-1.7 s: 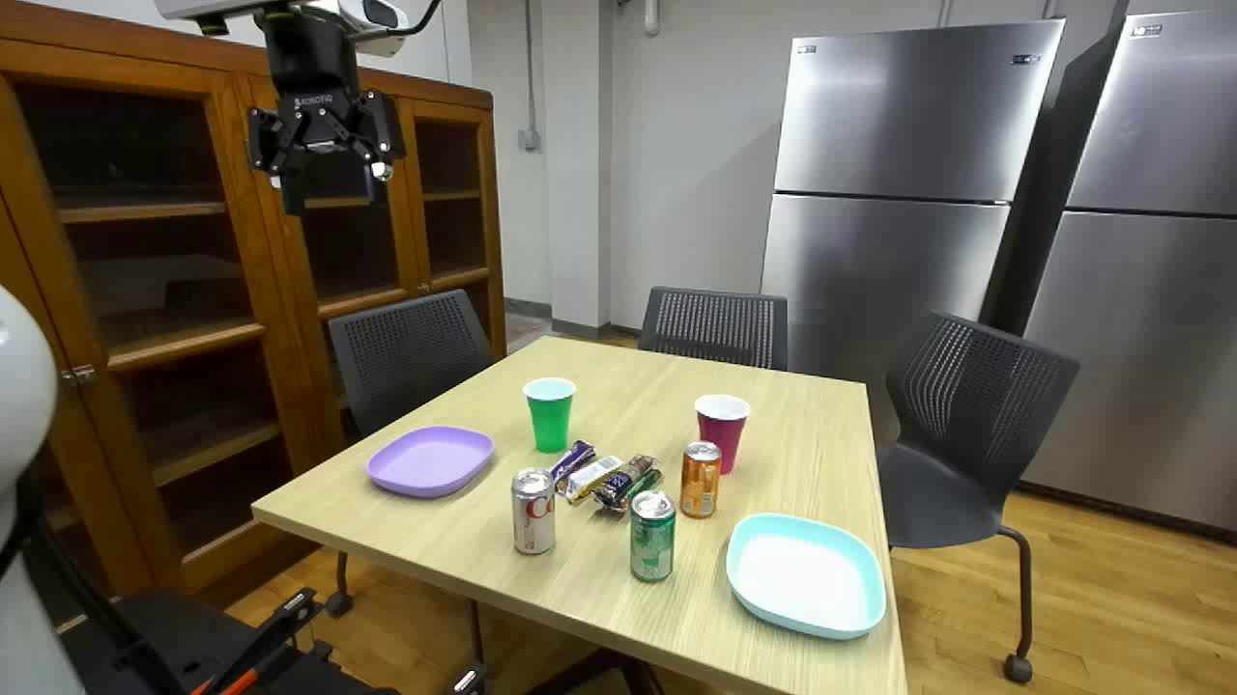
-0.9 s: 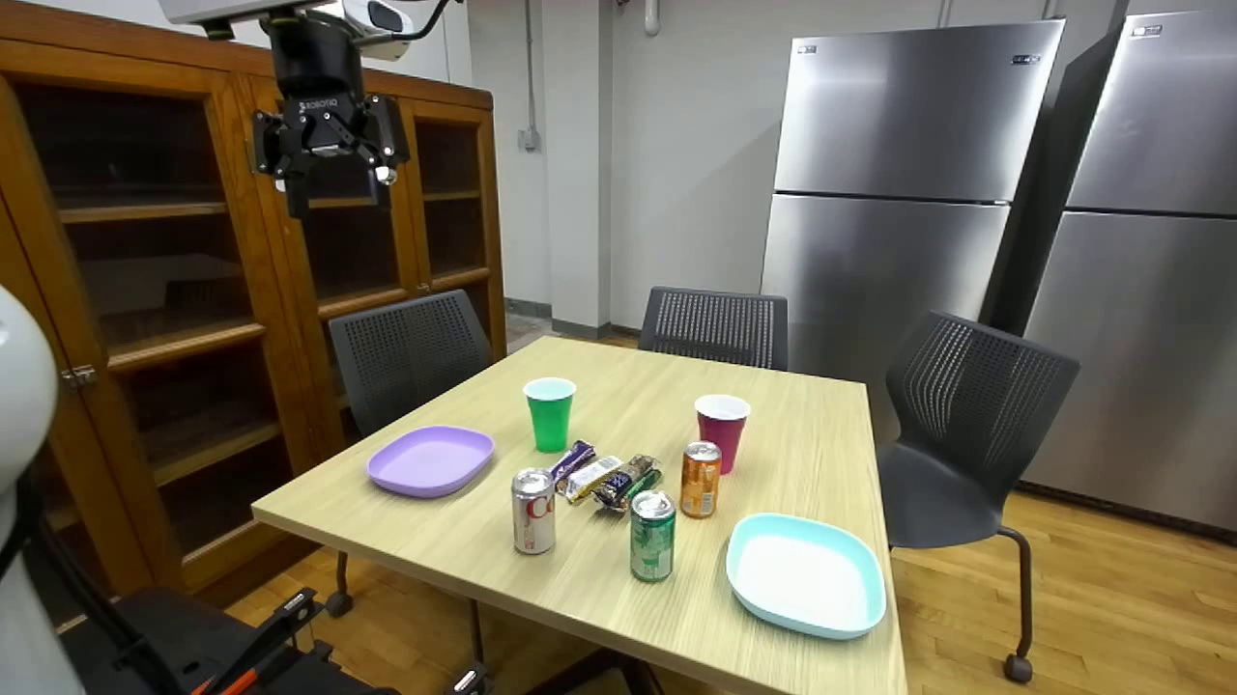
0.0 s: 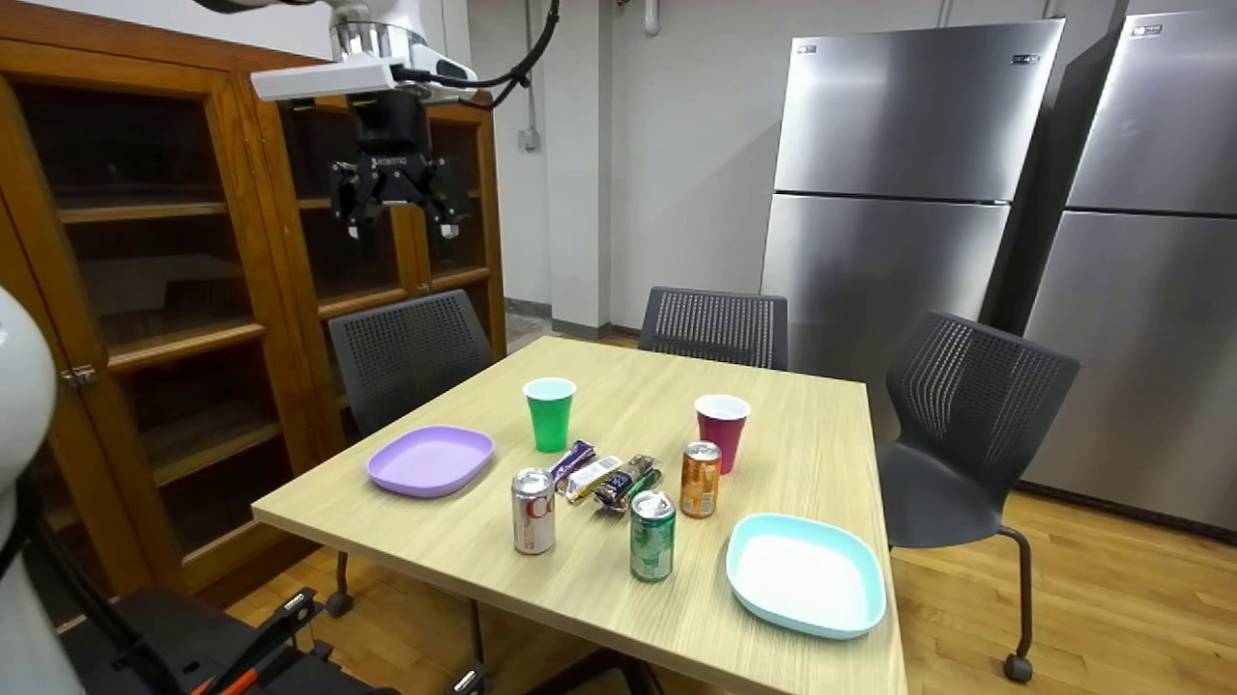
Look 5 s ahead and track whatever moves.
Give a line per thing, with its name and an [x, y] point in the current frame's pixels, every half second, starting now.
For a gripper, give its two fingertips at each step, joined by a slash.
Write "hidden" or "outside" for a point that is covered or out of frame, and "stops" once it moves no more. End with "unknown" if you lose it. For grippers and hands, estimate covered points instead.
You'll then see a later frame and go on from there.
gripper: [446, 260]/[375, 261] [476, 295]/[409, 293] [502, 332]/[439, 327] [528, 372]/[469, 363] [533, 399]/[474, 389] [532, 400]/[474, 390] [543, 420]/[486, 409] [553, 451]/[498, 438] [559, 477]/[504, 463] [561, 491]/[506, 478] [562, 500]/[507, 486]

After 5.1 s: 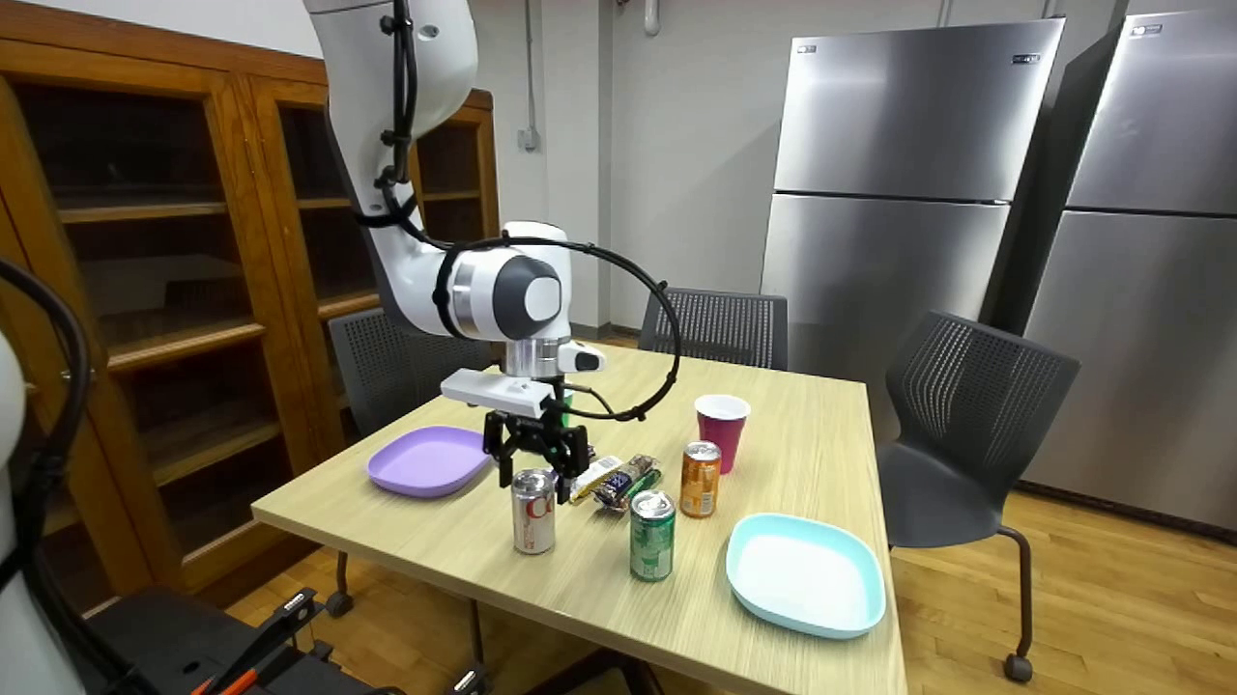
silver soda can: [534, 512] [534, 512] [526, 500] [502, 467] [471, 444] [439, 420] stops
gripper: [562, 500]/[508, 487] [552, 505]/[515, 496] [543, 494]/[507, 486] [519, 458]/[483, 454] [485, 425]/[451, 425] [454, 409]/[421, 410] [439, 407]/[407, 409] [439, 407]/[409, 408] [444, 411]/[414, 413] [454, 399]/[410, 402] [460, 386]/[417, 388]

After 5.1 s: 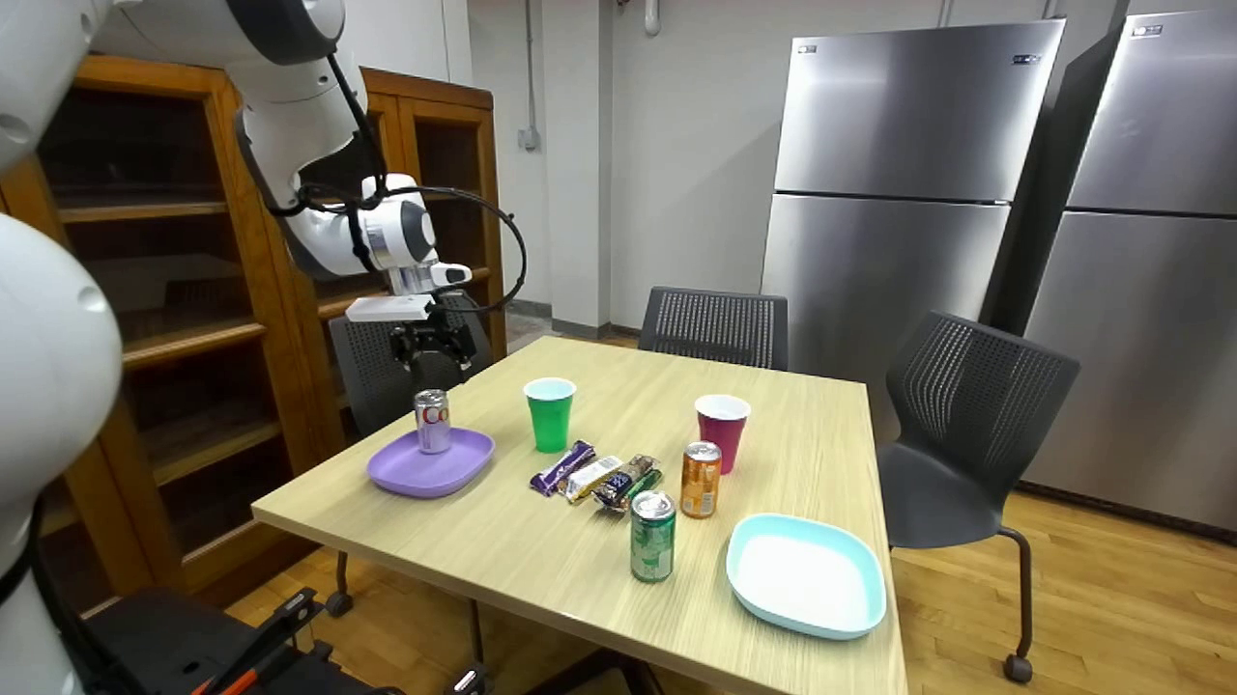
gripper: [465, 380]/[421, 382] [492, 368]/[448, 367] [536, 380]/[493, 375] [589, 401]/[543, 393] [631, 429]/[583, 417] [657, 461]/[609, 442] [669, 484]/[622, 458] [668, 513]/[621, 484] [670, 533]/[624, 503] [672, 539]/[630, 512] [667, 531]/[636, 512]

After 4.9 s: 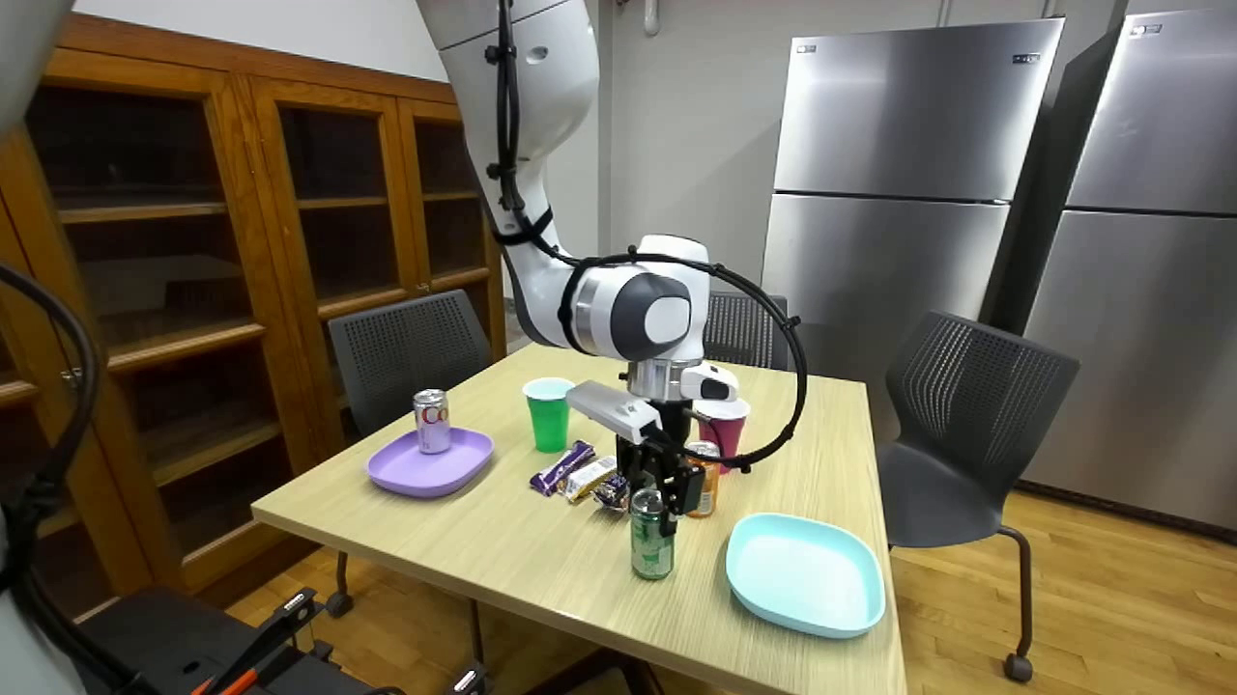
green soda can: [651, 535] [614, 494] [577, 453] [528, 443] [478, 438] [429, 432] [406, 432] [399, 434] stops
gripper: [668, 536]/[637, 516] [652, 493]/[621, 477] [599, 448]/[569, 437] [532, 433]/[502, 425] [479, 426]/[448, 420] [446, 426]/[413, 421] [422, 424]/[388, 422] [415, 426]/[382, 425] [417, 428]/[383, 427] [417, 430]/[383, 430] [426, 418]/[377, 417]

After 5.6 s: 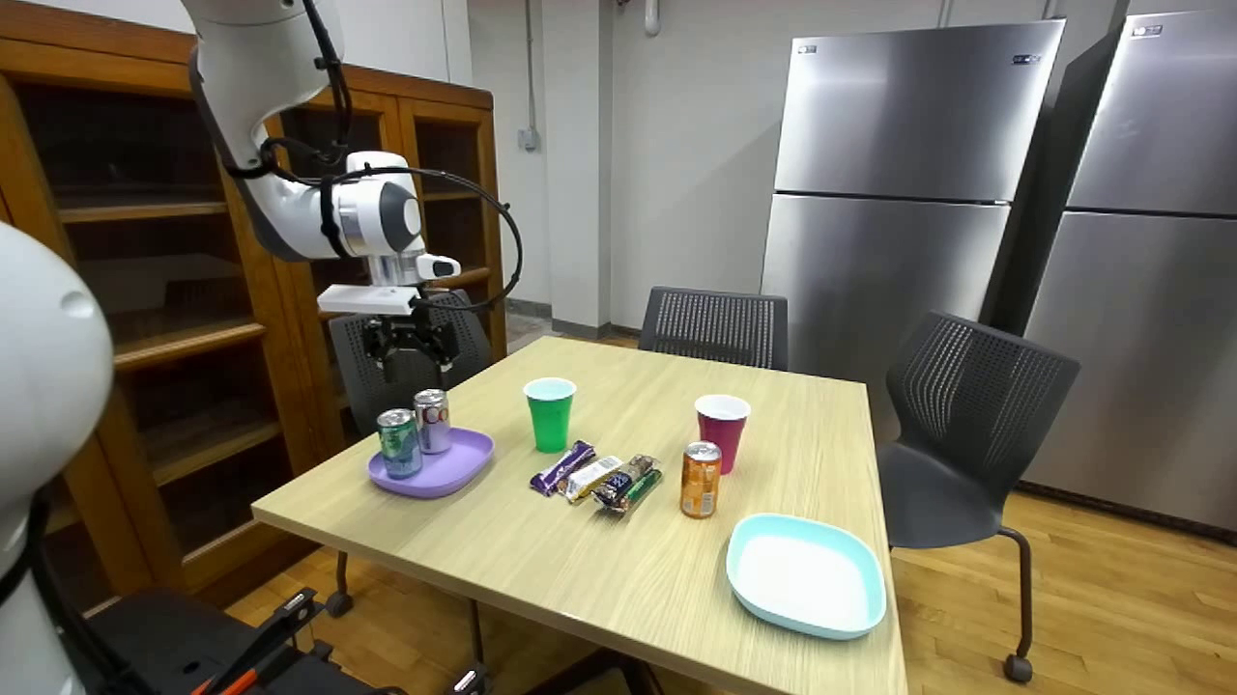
gripper: [442, 383]/[393, 382] [489, 371]/[440, 367] [549, 373]/[500, 366] [606, 383]/[557, 374] [650, 395]/[600, 385] [683, 413]/[633, 401] [713, 433]/[664, 419] [723, 454]/[679, 436] [728, 467]/[684, 450] [721, 476]/[690, 463] [716, 460]/[686, 449]

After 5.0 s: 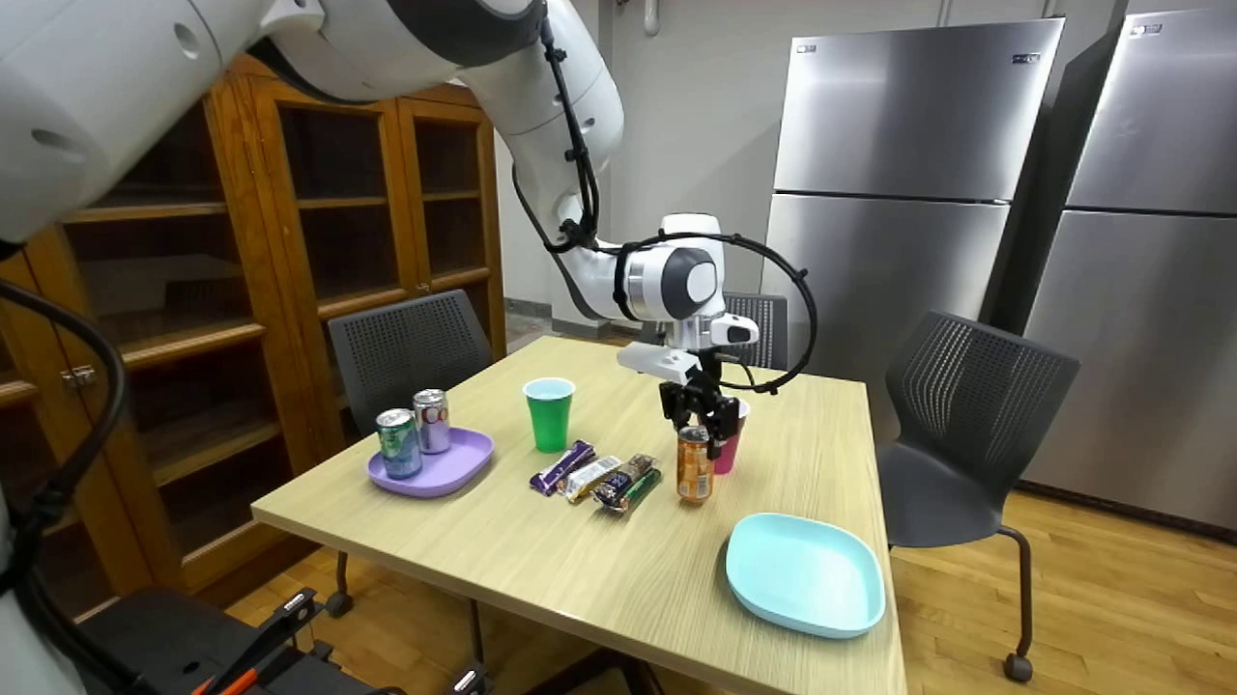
orange soda can: [694, 463] [656, 437] [607, 420] [539, 419] [484, 417] [456, 421] [448, 425] [451, 433] stops
gripper: [716, 460]/[686, 449] [686, 423]/[657, 414] [629, 413]/[598, 406] [561, 410]/[529, 405] [503, 408]/[471, 405] [474, 411]/[442, 408] [469, 415]/[438, 412] [470, 422]/[439, 419] [473, 425]/[443, 423] [478, 418]/[435, 415] [487, 390]/[442, 386]

